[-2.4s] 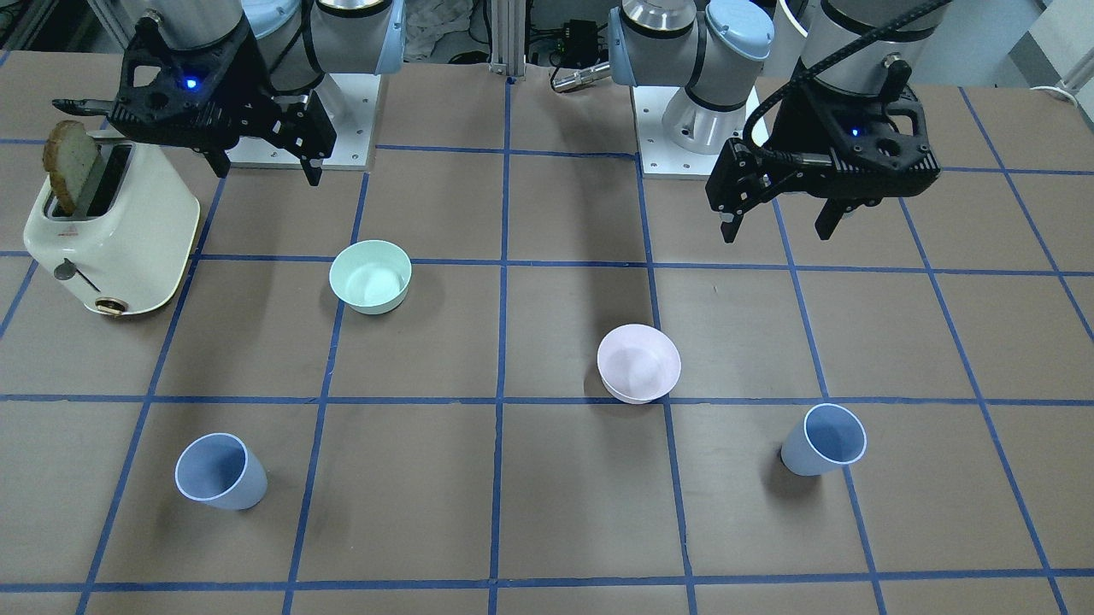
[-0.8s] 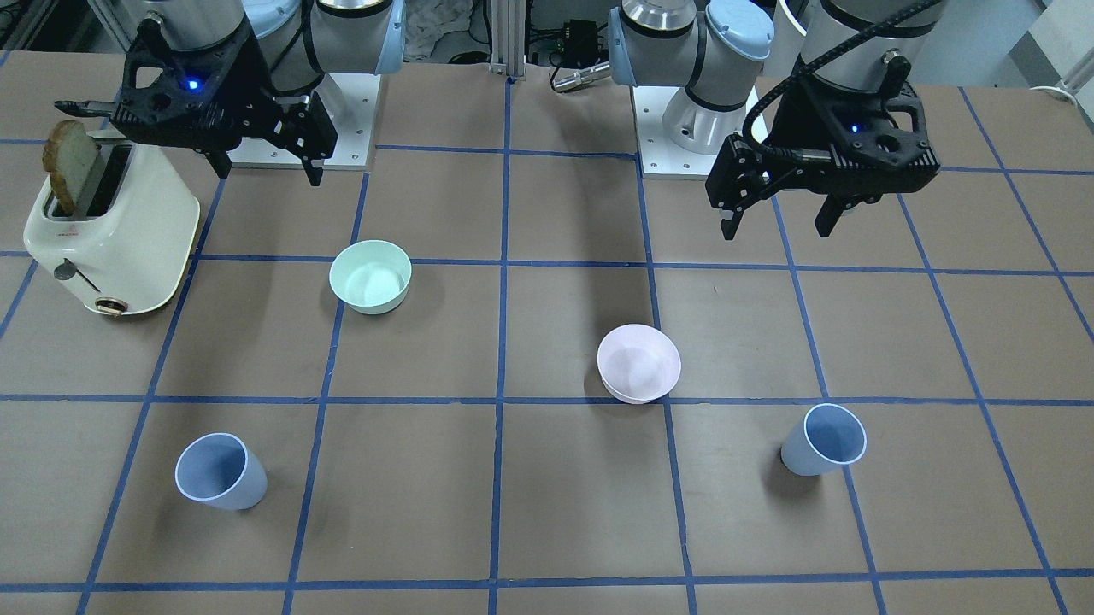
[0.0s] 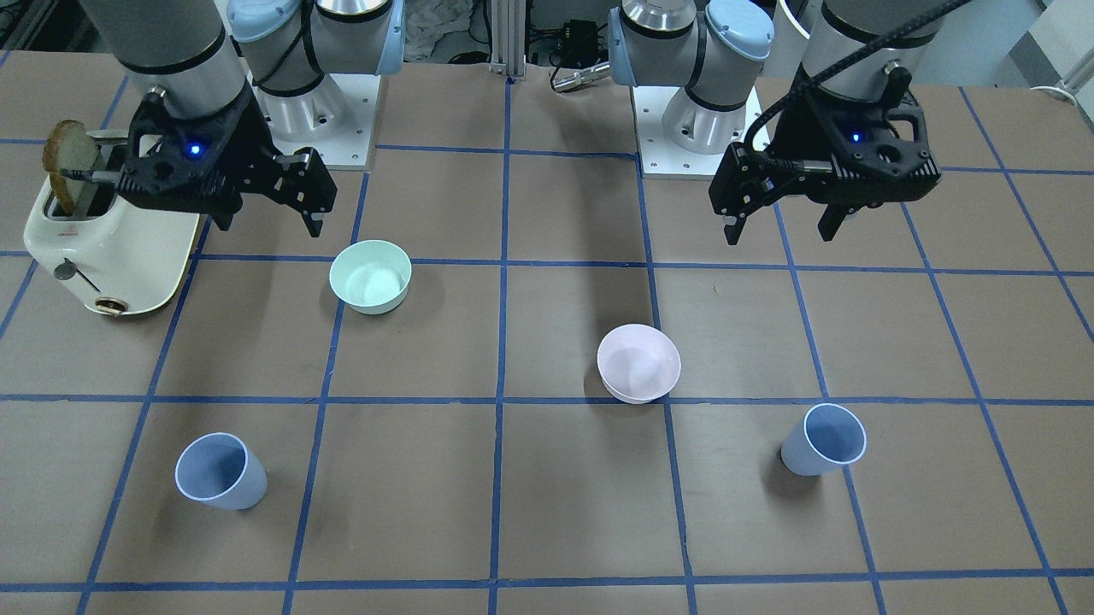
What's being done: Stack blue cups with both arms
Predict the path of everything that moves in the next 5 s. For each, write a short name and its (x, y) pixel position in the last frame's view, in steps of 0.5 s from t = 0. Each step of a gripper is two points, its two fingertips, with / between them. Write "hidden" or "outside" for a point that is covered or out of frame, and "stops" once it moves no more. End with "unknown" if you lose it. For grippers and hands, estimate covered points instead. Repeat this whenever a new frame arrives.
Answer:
blue cup: (221, 472) (221, 472) (221, 472) (221, 472) (221, 472) (219, 465) (216, 453) (213, 441) (214, 437) (217, 437) (228, 438)
blue cup: (824, 439) (824, 439) (824, 439) (824, 439) (824, 439) (800, 456) (756, 488) (711, 519) (636, 533) (550, 540) (482, 545)
robot's left gripper: (818, 236)/(733, 239) (813, 325)/(733, 330) (839, 428)/(764, 432) (839, 446)/(771, 450) (823, 437)/(768, 440) (798, 442)/(794, 442) (790, 461)/(786, 462) (709, 504)/(705, 506) (592, 550)/(589, 552) (491, 550)/(487, 552) (469, 539)/(463, 541)
robot's right gripper: (314, 231)/(232, 224) (226, 353)/(142, 353) (214, 436)/(133, 440) (224, 463)/(146, 470) (232, 463)/(163, 471) (202, 469)/(198, 470) (195, 460)/(192, 460) (185, 443)/(181, 444) (184, 443)/(180, 443) (188, 444)/(185, 445) (193, 445)/(190, 446)

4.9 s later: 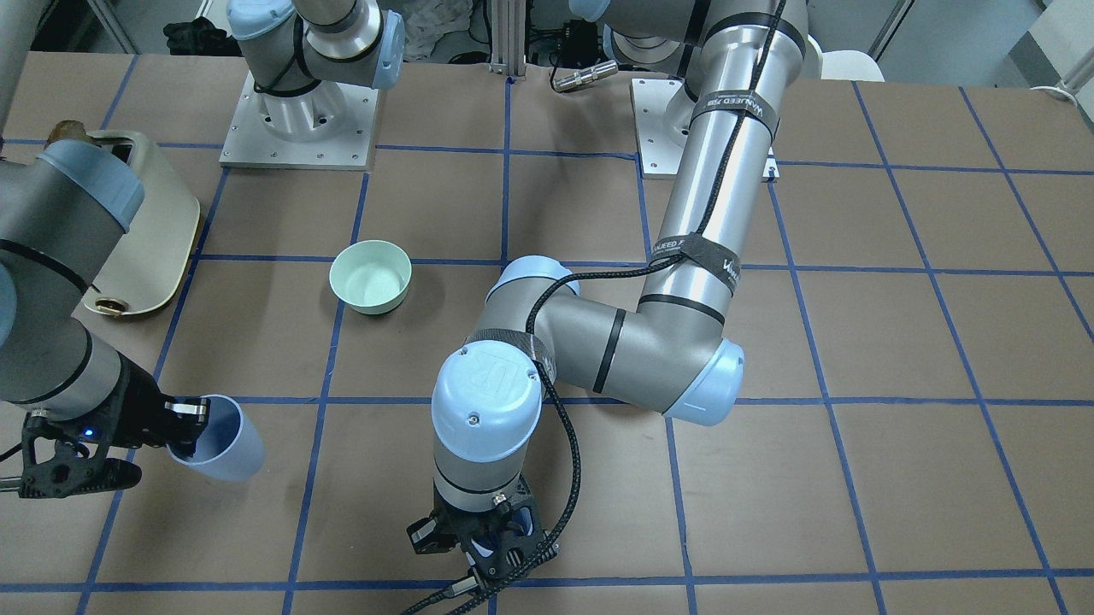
blue cup: (219, 437) (261, 442) (303, 447) (348, 458) (397, 476) (446, 495) (475, 511) (475, 523) (475, 535) stops
robot's left gripper: (469, 539)/(465, 541) (509, 539)/(463, 562) (601, 474)/(521, 499) (701, 329)/(612, 336) (733, 228)/(646, 229) (750, 244)/(666, 244) (768, 269)/(680, 269) (766, 266)/(678, 265) (767, 261)/(680, 261) stops
robot's right gripper: (191, 445)/(188, 445) (194, 447)/(190, 448) (235, 449)/(232, 449) (346, 456)/(342, 456) (427, 482)/(423, 481) (445, 497)/(441, 496) (446, 503)/(442, 503) (450, 507)/(443, 505) (469, 513)/(412, 497) (437, 454)/(355, 435) (358, 333)/(270, 323)

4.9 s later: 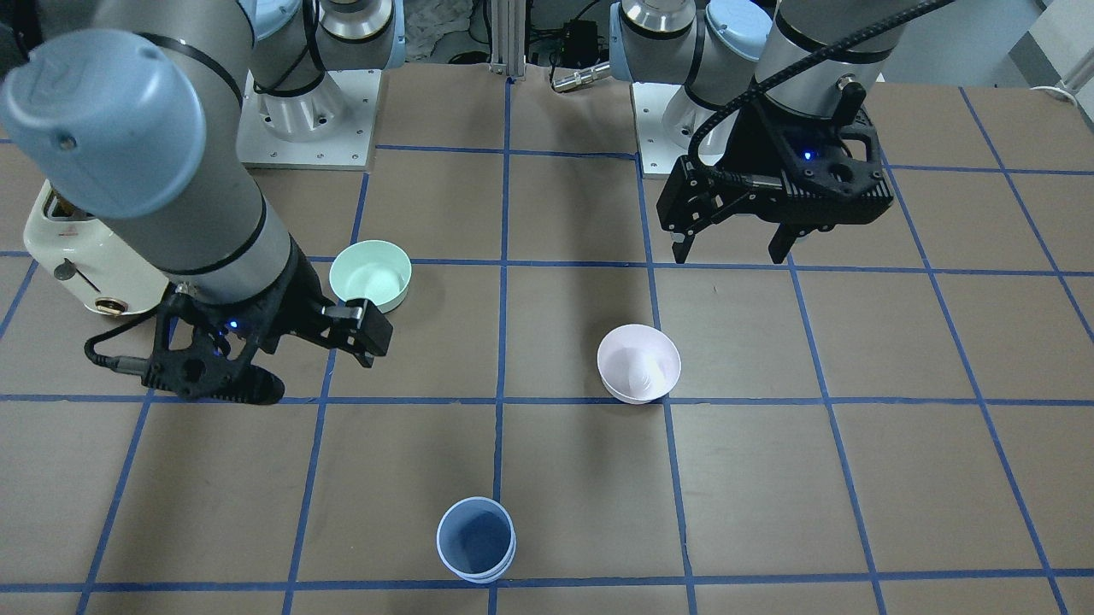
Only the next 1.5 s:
robot's right gripper: (370, 361)/(283, 348) (330, 239)/(245, 235) (331, 220)/(248, 219) (329, 213)/(245, 212)

